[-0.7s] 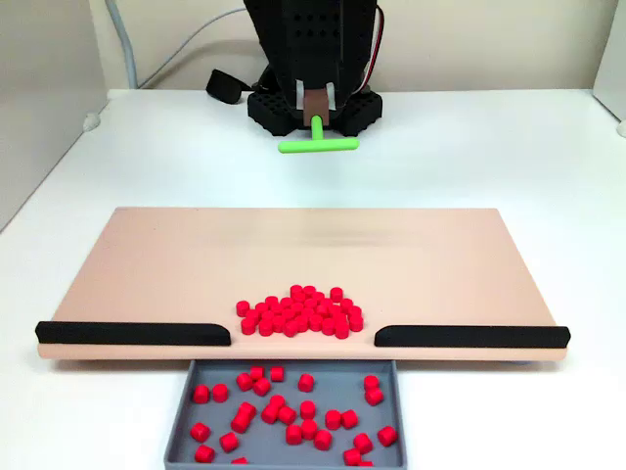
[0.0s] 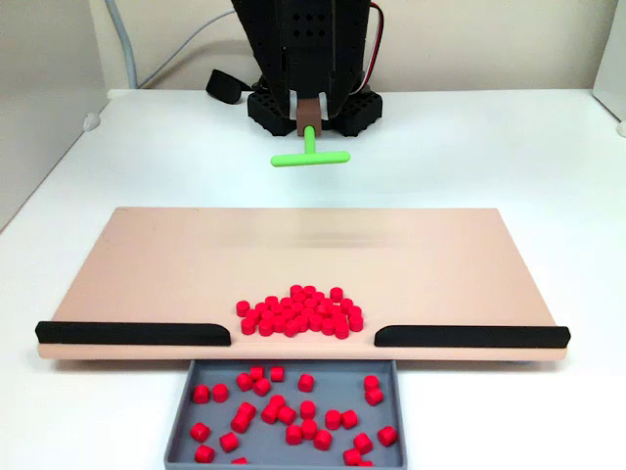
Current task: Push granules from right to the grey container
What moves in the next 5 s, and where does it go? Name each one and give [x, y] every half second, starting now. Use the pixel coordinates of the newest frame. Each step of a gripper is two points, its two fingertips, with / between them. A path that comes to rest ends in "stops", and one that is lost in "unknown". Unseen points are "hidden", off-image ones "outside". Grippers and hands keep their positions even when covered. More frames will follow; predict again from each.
green T-shaped pusher with brown handle: [310, 135] [310, 135] [309, 135] [309, 137] [301, 149] [262, 164] [201, 202] [162, 238] [161, 267] [167, 280] [176, 284]
gripper: [294, 111]/[309, 111] [294, 111]/[309, 111] [294, 111]/[311, 111] [293, 110]/[309, 111] [287, 120]/[304, 121] [232, 134]/[247, 132] [138, 185]/[151, 178] [115, 234]/[125, 226] [114, 272]/[123, 262] [125, 283]/[134, 272] [135, 284]/[144, 273]

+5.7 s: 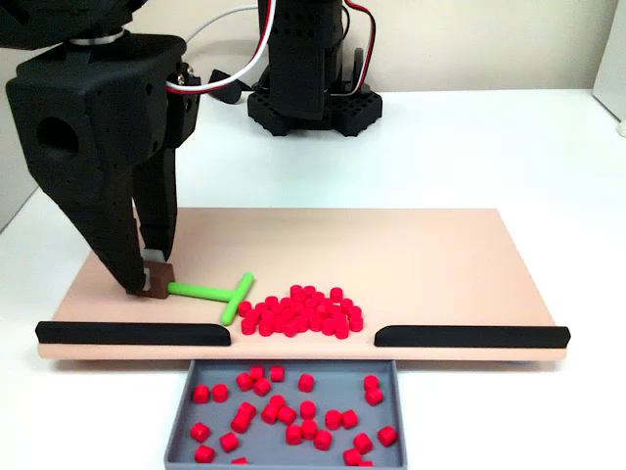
green T-shaped pusher with brown handle: [189, 289] [185, 295] [198, 298] [209, 302] [217, 305] [218, 305] [224, 305] [185, 268] [231, 195] [264, 171] [288, 162]
pile of red granules: [301, 312] [301, 312] [303, 313] [306, 314] [311, 315] stops
gripper: [141, 290]/[149, 278] [136, 292]/[145, 282] [148, 294]/[158, 283] [159, 297]/[171, 286] [167, 299]/[178, 289] [169, 299]/[181, 288] [173, 300]/[185, 290] [150, 273]/[164, 264] [185, 165]/[202, 161] [286, 122]/[303, 123] [295, 121]/[312, 122]

